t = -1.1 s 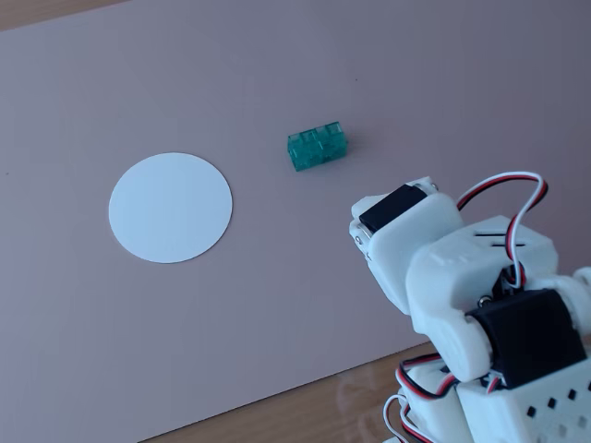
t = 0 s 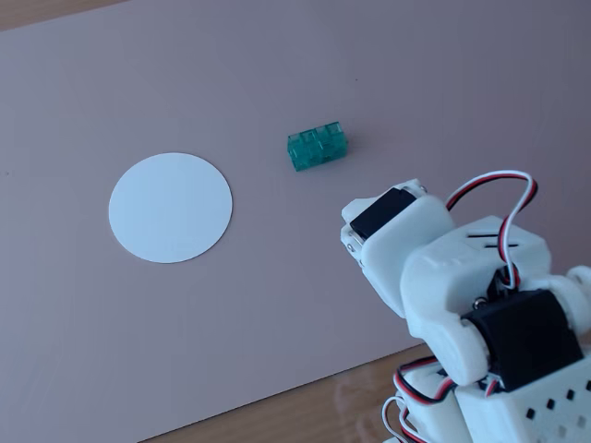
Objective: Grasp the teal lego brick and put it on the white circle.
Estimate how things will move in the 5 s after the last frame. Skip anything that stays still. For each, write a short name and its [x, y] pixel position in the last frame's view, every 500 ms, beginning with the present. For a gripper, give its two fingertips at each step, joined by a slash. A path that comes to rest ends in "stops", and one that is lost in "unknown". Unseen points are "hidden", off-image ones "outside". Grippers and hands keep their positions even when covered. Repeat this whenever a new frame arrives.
teal lego brick: [317, 147] [317, 147] [317, 147] [317, 147] [318, 147] [320, 147] [330, 145] [279, 127] [196, 120] [181, 174] [183, 191]
white robot gripper: [368, 237]/[383, 252] [368, 237]/[383, 252] [368, 237]/[382, 252] [371, 180]/[388, 196] [346, 164]/[367, 184] [321, 147]/[347, 172] [315, 135]/[342, 164] [267, 117]/[294, 146] [185, 109]/[216, 135] [156, 162]/[199, 184] [137, 162]/[193, 189]

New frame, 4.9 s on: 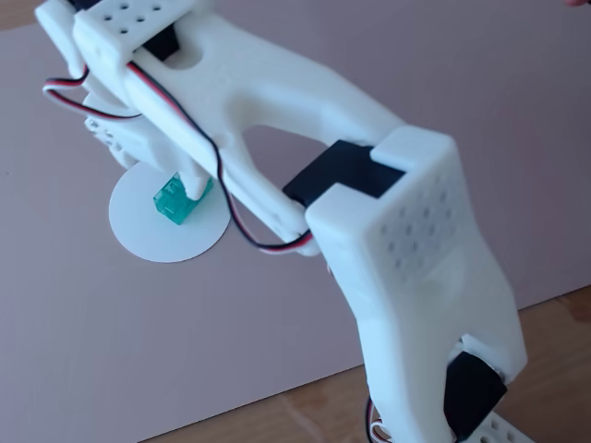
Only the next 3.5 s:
white robot gripper: [130, 169]/[194, 198] [165, 137]/[189, 151] [298, 124]/[316, 140] [402, 148]/[420, 166] [393, 198]/[410, 215] [379, 226]/[394, 242] [374, 235]/[389, 250] [370, 241]/[385, 256]

